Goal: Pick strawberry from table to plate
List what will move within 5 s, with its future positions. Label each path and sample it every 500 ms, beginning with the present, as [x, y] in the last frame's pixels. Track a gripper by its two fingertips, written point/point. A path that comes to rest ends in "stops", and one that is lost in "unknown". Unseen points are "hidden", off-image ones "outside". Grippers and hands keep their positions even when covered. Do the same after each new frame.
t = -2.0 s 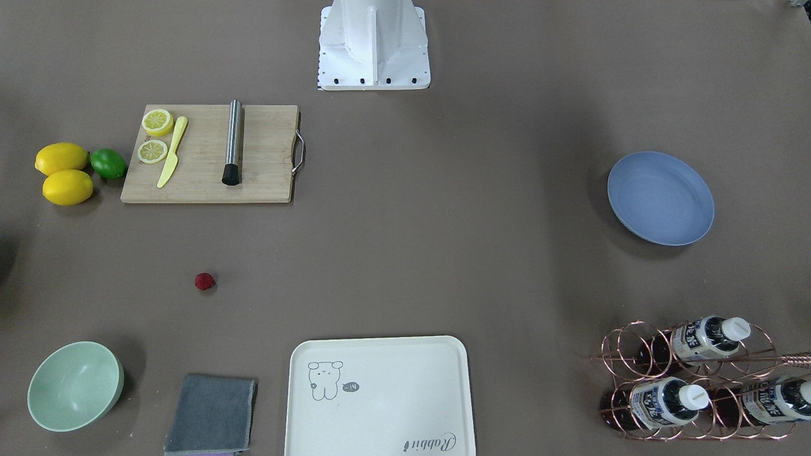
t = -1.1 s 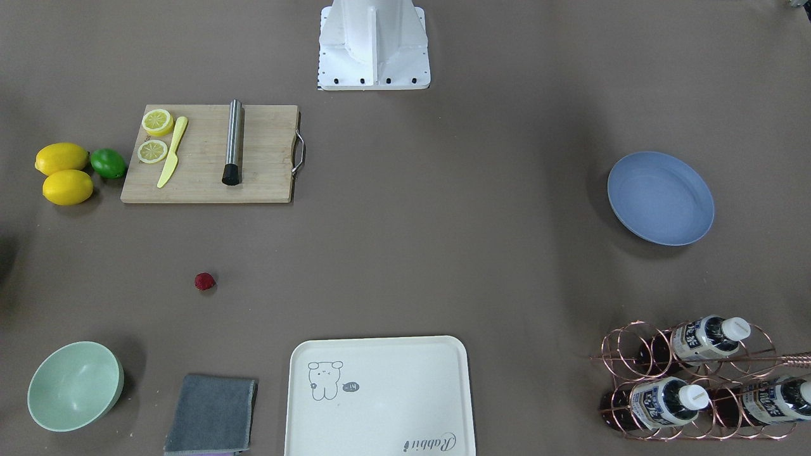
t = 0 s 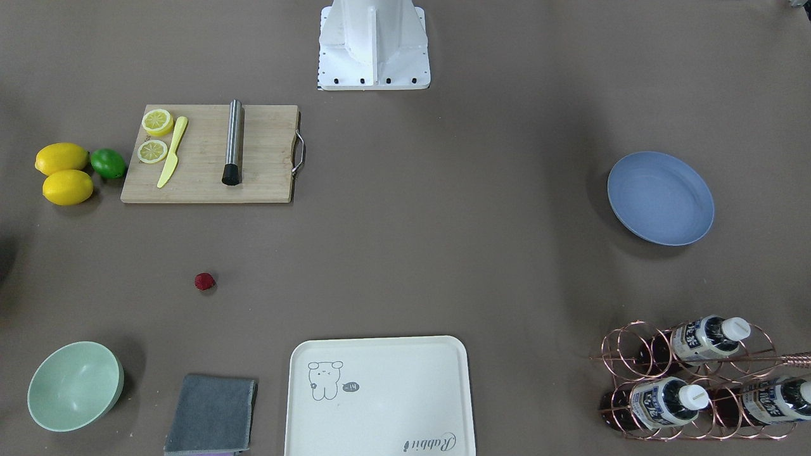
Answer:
blue plate: [660, 198] [660, 198] [660, 198] [660, 198] [660, 198] [660, 198] [660, 198] [660, 198] [660, 198] [658, 200] [647, 209]
robot's left gripper: outside outside outside outside outside outside/[803, 201] [792, 228]/[747, 215] [757, 230]/[717, 218] [737, 231]/[700, 219] [713, 229]/[699, 224] [699, 222]/[698, 222]
robot's right gripper: outside outside outside outside outside outside outside [13, 229]/outside [37, 232]/outside [44, 232]/outside [56, 234]/[8, 237]

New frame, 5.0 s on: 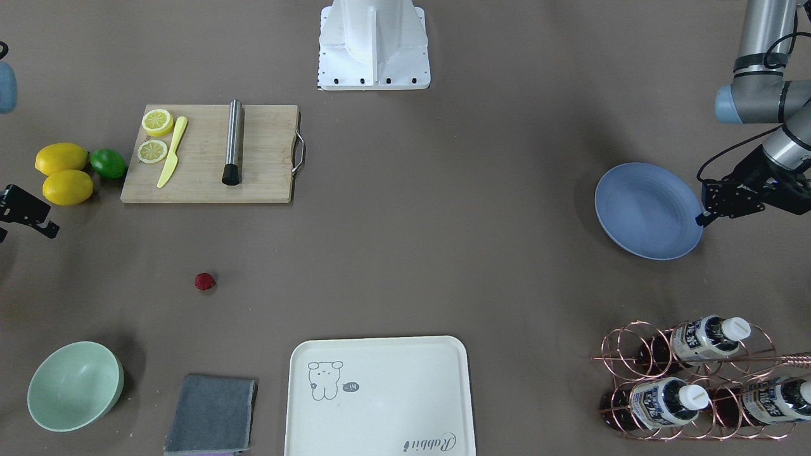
blue plate: [649, 210] [631, 193] [577, 192] [498, 201] [441, 201] [398, 193] [370, 188] stops
robot's left gripper: [700, 224]/[699, 223] [683, 204]/[682, 203] [642, 213]/[641, 213] [567, 215]/[566, 215] [470, 195]/[469, 195] [433, 181]/[431, 181] [426, 183]/[425, 183] [455, 190]/[421, 187] [494, 213]/[449, 207] [510, 222]/[464, 216] [515, 223]/[469, 218]
robot's right gripper: [54, 233]/[6, 237] [69, 234]/[22, 238] [111, 240]/[63, 244] [160, 247]/[113, 249] [186, 249]/[139, 251] [198, 249]/[152, 250] [207, 249]/[161, 250] [210, 250]/[164, 250] [222, 259]/[176, 260] [227, 274]/[181, 273] [224, 280]/[183, 279]

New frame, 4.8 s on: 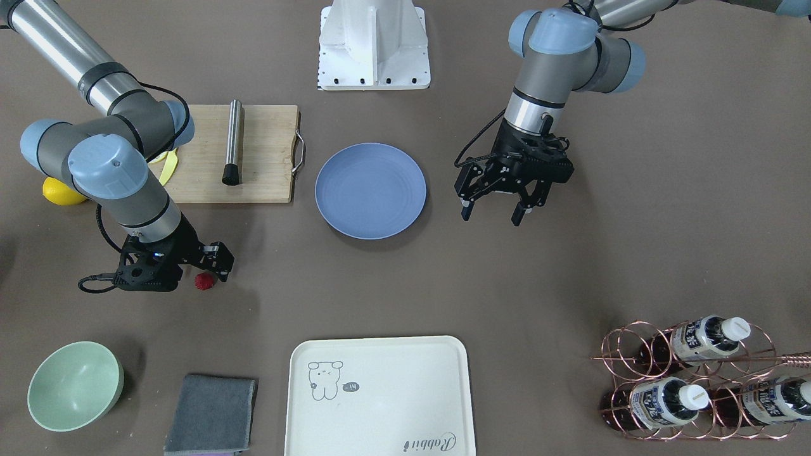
red strawberry: [204, 281] [205, 282] [230, 270] [265, 251] [325, 205] [361, 185] [367, 192] [374, 199] [379, 204] stops
robot's left gripper: [513, 223]/[467, 218] [517, 223]/[471, 218] [536, 229]/[490, 226] [626, 246]/[575, 242] [729, 227]/[677, 220] [782, 213]/[730, 206] [788, 215]/[735, 209] [788, 218]/[735, 211] [788, 218]/[736, 211] outside/[759, 207] outside/[810, 191]
robot's right gripper: [225, 278]/[180, 277] [218, 283]/[199, 282] [221, 285]/[204, 285] [279, 249]/[261, 250] [347, 198]/[330, 200] [371, 186]/[356, 188] [385, 204]/[371, 207] [388, 201]/[361, 206] [364, 194]/[317, 198] [218, 207]/[158, 210] outside

